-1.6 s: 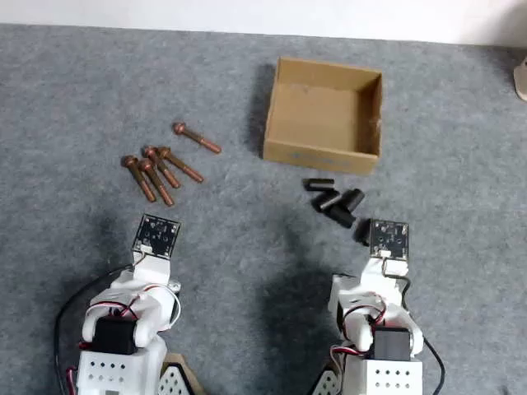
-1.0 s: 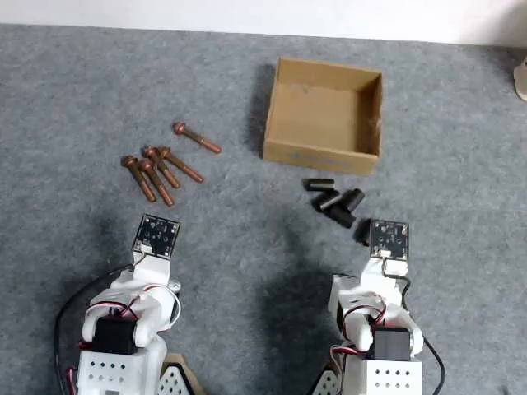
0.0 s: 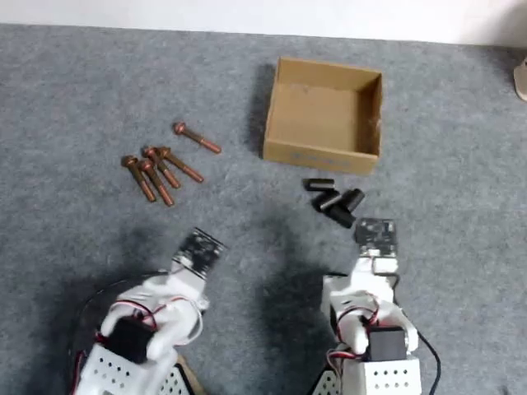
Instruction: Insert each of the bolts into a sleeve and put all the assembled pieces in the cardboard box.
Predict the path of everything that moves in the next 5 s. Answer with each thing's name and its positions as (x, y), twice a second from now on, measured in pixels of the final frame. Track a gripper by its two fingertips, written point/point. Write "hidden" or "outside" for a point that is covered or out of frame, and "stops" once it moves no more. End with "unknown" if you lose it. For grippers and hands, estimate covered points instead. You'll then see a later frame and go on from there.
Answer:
copper bolt: (138, 178) (138, 178) (138, 178) (138, 178) (138, 178) (138, 178) (135, 180) (130, 185) (128, 188) (126, 193) (137, 201)
copper bolt: (156, 182) (156, 182) (156, 182) (157, 182) (158, 182) (159, 182) (157, 184) (154, 186) (146, 182) (122, 159) (119, 154)
copper bolt: (161, 166) (161, 166) (161, 166) (162, 166) (163, 166) (163, 166) (163, 164) (163, 163) (161, 160) (157, 151) (161, 149)
copper bolt: (180, 164) (180, 164) (180, 164) (180, 164) (181, 163) (181, 163) (181, 163) (182, 162) (184, 160) (193, 152) (190, 153)
left gripper: (180, 295)/(188, 299) (163, 270)/(175, 273) (146, 246)/(162, 246) (131, 224)/(152, 221) (129, 205)/(156, 197) (127, 187)/(160, 173) (123, 182)/(157, 164) (117, 185)/(149, 163) (115, 186)/(141, 167) (116, 187)/(126, 180) (128, 190)/(138, 185)

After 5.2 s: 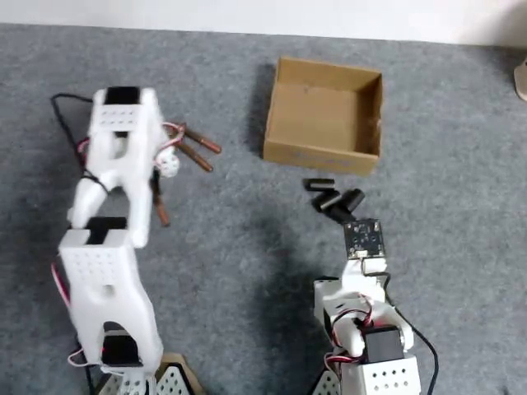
copper bolt: (158, 202) (169, 197) (162, 250) (165, 253) (167, 257) stops
left gripper: (152, 189)/(162, 186) (160, 184)/(172, 181) (153, 238)/(167, 235) (155, 240)/(169, 237) (157, 242)/(170, 239) stops
right gripper: (331, 280)/(339, 278) (331, 280)/(339, 278) (331, 280)/(339, 278) (329, 271)/(337, 270) (327, 263)/(335, 262) (328, 263)/(336, 262) (339, 256)/(348, 254) (336, 236)/(347, 232) (338, 227)/(351, 218) (339, 226)/(357, 212) (338, 228)/(358, 212)

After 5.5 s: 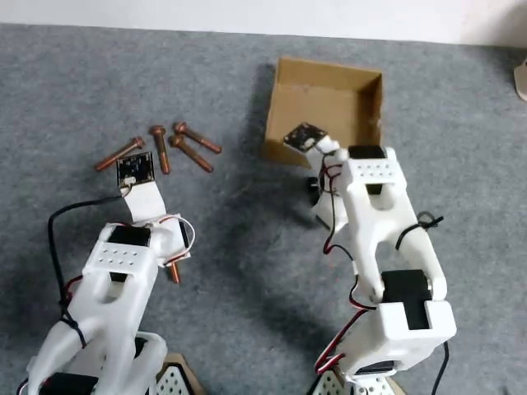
copper bolt: (170, 255) (170, 255) (170, 255) (170, 255) (170, 255) (173, 251) (197, 229) (217, 180) (242, 142) (269, 127) (267, 147)
black sleeve: hidden hidden hidden hidden hidden hidden (311, 236) (310, 212) (300, 201) (286, 206) (286, 206)
left gripper: (160, 240)/(173, 237) (160, 240)/(173, 237) (160, 240)/(173, 237) (160, 240)/(173, 237) (160, 240)/(173, 237) (163, 236)/(176, 233) (189, 215)/(202, 212) (211, 167)/(224, 164) (236, 130)/(250, 126) (261, 115)/(275, 110) (258, 135)/(272, 130)
right gripper: (336, 221)/(357, 204) (336, 218)/(356, 202) (335, 220)/(353, 205) (338, 220)/(352, 207) (334, 224)/(347, 213) (325, 234)/(339, 225) (307, 236)/(322, 230) (300, 209)/(317, 205) (290, 198)/(307, 193) (276, 202)/(294, 197) (276, 202)/(294, 197)

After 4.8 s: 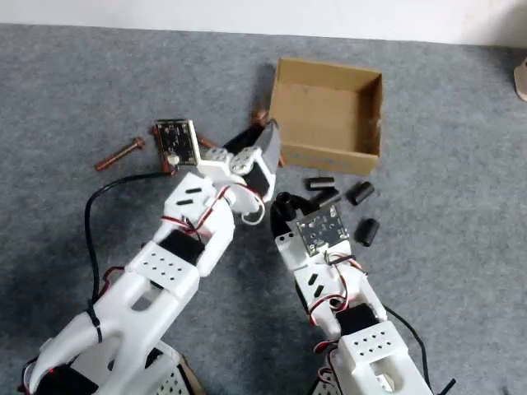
copper bolt: (270, 138) (263, 161) (265, 150) (278, 168) (277, 173) (276, 174) (270, 171) (277, 180) (285, 188) (287, 202) (300, 198)
black sleeve: (286, 206) (286, 206) (286, 206) (286, 206) (287, 207) (280, 209) (279, 207) (284, 204) (289, 202) (287, 206) (300, 202)
left gripper: (260, 126)/(274, 120) (254, 150)/(268, 146) (255, 137)/(268, 132) (268, 156)/(282, 151) (268, 162)/(282, 157) (268, 162)/(282, 157) (261, 159)/(275, 154) (270, 169)/(283, 165) (278, 179)/(291, 175) (259, 197)/(281, 202) (217, 210)/(266, 213)
right gripper: (276, 202)/(294, 197) (276, 202)/(294, 197) (276, 202)/(294, 197) (276, 202)/(294, 197) (277, 202)/(294, 197) (271, 206)/(288, 200) (270, 202)/(287, 196) (275, 200)/(291, 194) (279, 197)/(296, 192) (277, 199)/(296, 192) (288, 194)/(307, 190)

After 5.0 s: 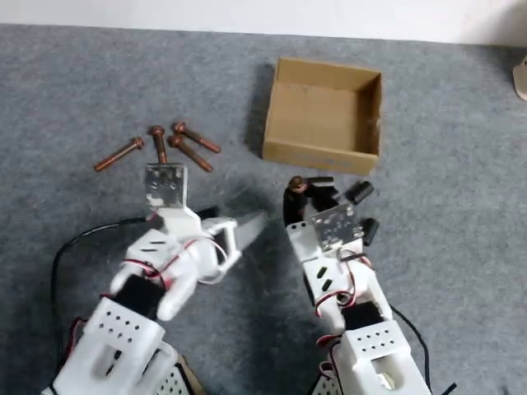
copper bolt: (300, 198) (322, 202) (341, 172) (347, 122) (365, 108) hidden hidden hidden hidden hidden (366, 138)
black sleeve: (300, 202) (322, 206) (339, 197) hidden hidden hidden hidden hidden hidden hidden (366, 142)
left gripper: (217, 210)/(266, 213) (176, 225)/(228, 212) (176, 232)/(227, 220) stops
right gripper: (288, 194)/(307, 190) (312, 198)/(331, 196) (332, 170)/(350, 170) (338, 121)/(356, 121) (356, 109)/(374, 111) (365, 125)/(383, 128) (364, 135)/(384, 139) (360, 146)/(382, 151) (356, 157)/(380, 164) (353, 171)/(375, 180) (351, 185)/(371, 197)

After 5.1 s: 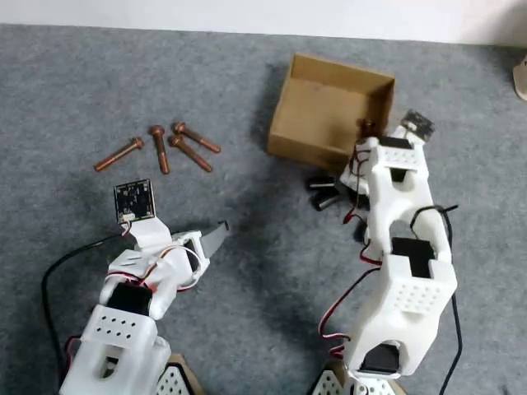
copper bolt: (161, 149) (161, 149) (161, 149) (161, 149) (161, 149) (161, 149) (161, 149) (161, 149) (160, 150) (160, 155) (159, 160)
black sleeve: (360, 194) (351, 205) (343, 216) hidden hidden hidden (369, 252) (368, 265) stops
black sleeve: (366, 232) hidden hidden hidden hidden hidden (361, 244) stops
left gripper: (177, 235)/(227, 222) (171, 234)/(223, 222) (166, 234)/(218, 222) (153, 212)/(203, 202) (141, 190)/(188, 183) (131, 169)/(173, 163) (128, 152)/(161, 147) (139, 148)/(167, 144) (151, 147)/(170, 144) (151, 149)/(166, 146) (151, 151)/(163, 148)
right gripper: (350, 188)/(371, 200) (343, 198)/(361, 209) (336, 209)/(352, 217) (345, 224)/(363, 230) (355, 239)/(373, 243) (361, 249)/(381, 253) (356, 247)/(379, 255) (356, 264)/(379, 269) (355, 263)/(379, 269) (356, 259)/(380, 266) (357, 256)/(381, 263)

